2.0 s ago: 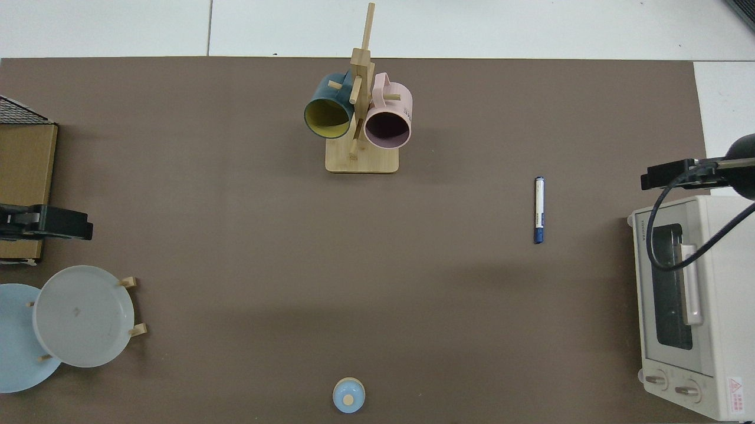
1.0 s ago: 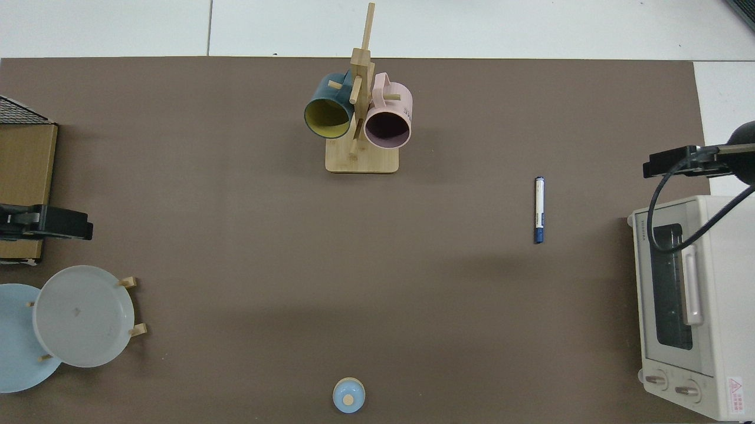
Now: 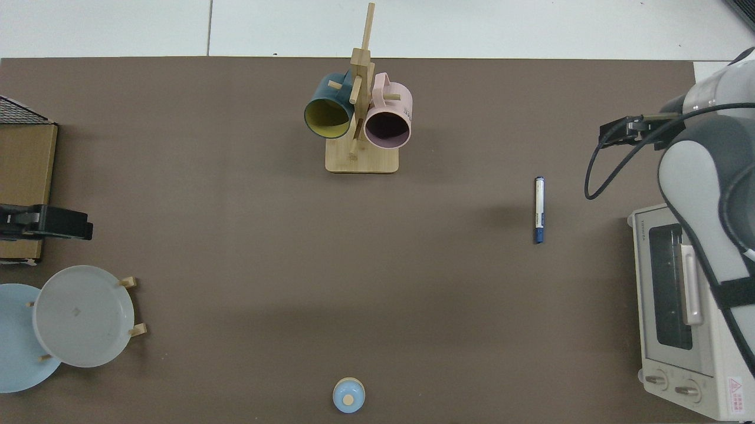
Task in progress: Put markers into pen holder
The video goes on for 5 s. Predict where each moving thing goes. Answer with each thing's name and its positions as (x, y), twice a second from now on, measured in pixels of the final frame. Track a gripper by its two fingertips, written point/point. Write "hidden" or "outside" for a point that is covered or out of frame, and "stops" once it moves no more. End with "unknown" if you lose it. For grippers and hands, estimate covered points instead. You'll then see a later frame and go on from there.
white marker with blue cap: (539, 210) (539, 210) (539, 210) (539, 210) (539, 210) (540, 210) (543, 211) (543, 210) (543, 199) (566, 199) (539, 199)
robot's left gripper: (88, 232)/(18, 233) (88, 232)/(18, 233) (88, 232)/(18, 233) (88, 232)/(18, 233) (88, 232)/(18, 233) (88, 232)/(18, 233) (88, 232)/(18, 233) (88, 232)/(18, 233) (88, 232)/(18, 233) (88, 232)/(18, 233) (130, 250)/(64, 246)
robot's right gripper: (651, 147)/(599, 145) (593, 164)/(549, 164) (578, 180)/(538, 180) (567, 184)/(527, 184) (565, 185)/(525, 185) (554, 187)/(532, 186) (546, 187)/(539, 187) (546, 187)/(539, 186) (548, 179)/(541, 177) (573, 175)/(564, 173) (552, 176)/(544, 172)

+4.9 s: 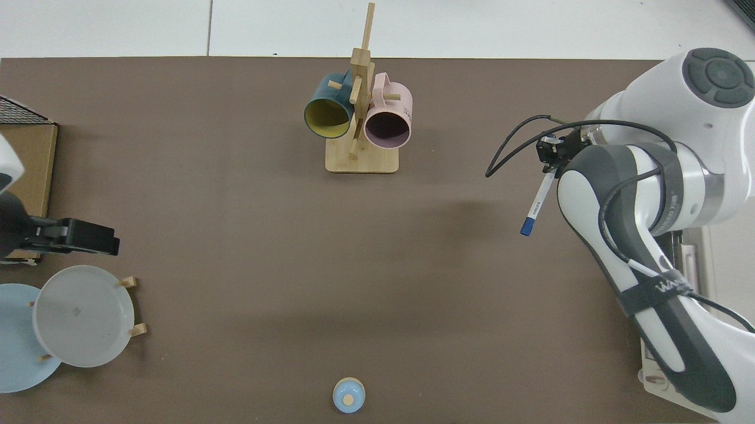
white marker with blue cap: (541, 197) (522, 209) (477, 222) (438, 232) (418, 247) (405, 277) (400, 285) (400, 285) (387, 290) (375, 287) (344, 277)
robot's left gripper: (109, 246)/(42, 245) (193, 262)/(132, 248) (242, 285)/(206, 251) (334, 329)/(307, 291) (382, 329)/(350, 286) (390, 327)/(361, 274) (383, 319)/(360, 274) (381, 308)/(370, 287) (380, 307)/(372, 291) (378, 302)/(373, 292) (327, 282)/(322, 273)
robot's right gripper: (554, 175)/(546, 171) (540, 190)/(533, 184) (501, 213)/(495, 205) (463, 229)/(458, 219) (445, 241)/(440, 232) (433, 274)/(428, 264) (428, 280)/(422, 271) (427, 278)/(421, 268) (418, 283)/(412, 273) (419, 283)/(412, 273) (511, 254)/(470, 211)

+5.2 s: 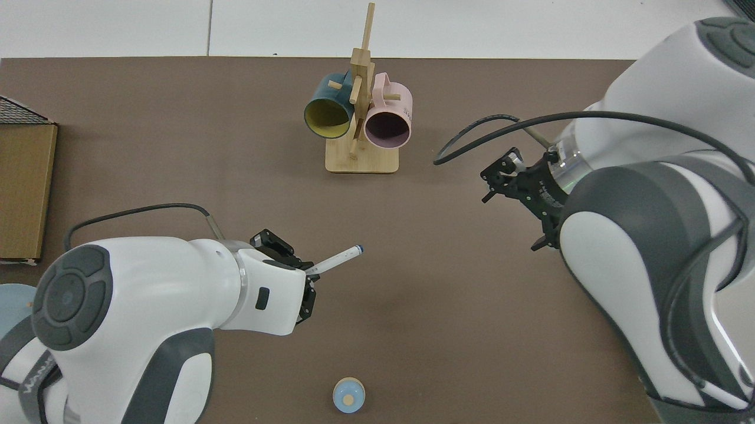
white marker with blue cap: (317, 269) (211, 210) (119, 159) (52, 130) hidden hidden hidden hidden hidden hidden hidden
robot's left gripper: (290, 270)/(285, 261) (192, 212)/(190, 201) (95, 155)/(98, 143) outside outside outside outside outside outside outside outside
robot's right gripper: (567, 232)/(518, 194) (644, 211)/(588, 189) (668, 209)/(612, 194) (668, 214)/(613, 200) (668, 218)/(614, 203) (678, 238)/(622, 222) (683, 247)/(626, 231) (683, 248)/(626, 232) (683, 248)/(626, 232) stops

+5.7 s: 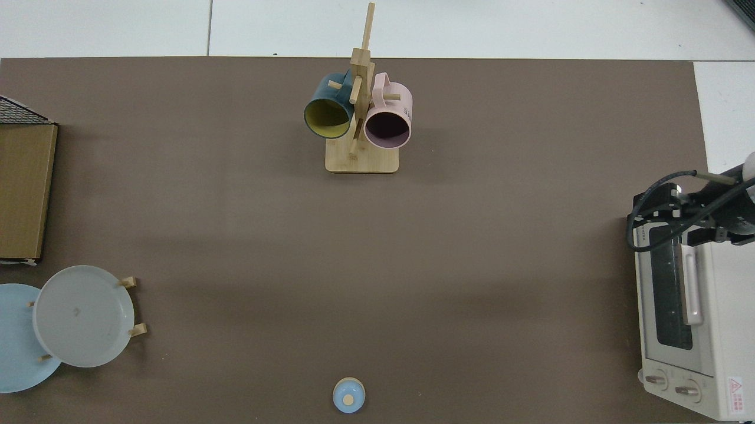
robot's right gripper: (685, 242)/(628, 226) (683, 241)/(626, 226) (681, 241)/(624, 226) (681, 228)/(624, 218) (694, 208)/(634, 200) stops

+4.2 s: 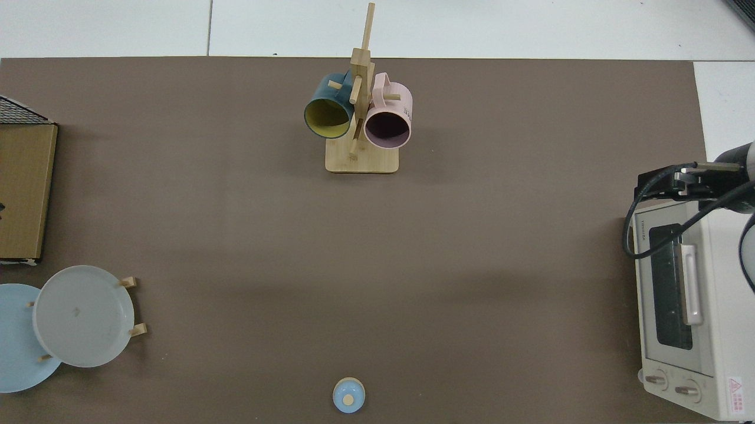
robot's left gripper: outside outside outside outside (0, 208)/outside (0, 208)/outside (2, 207)/outside (12, 206)/outside (46, 203)/outside (118, 200)/(54, 196) (123, 205)/(62, 201)

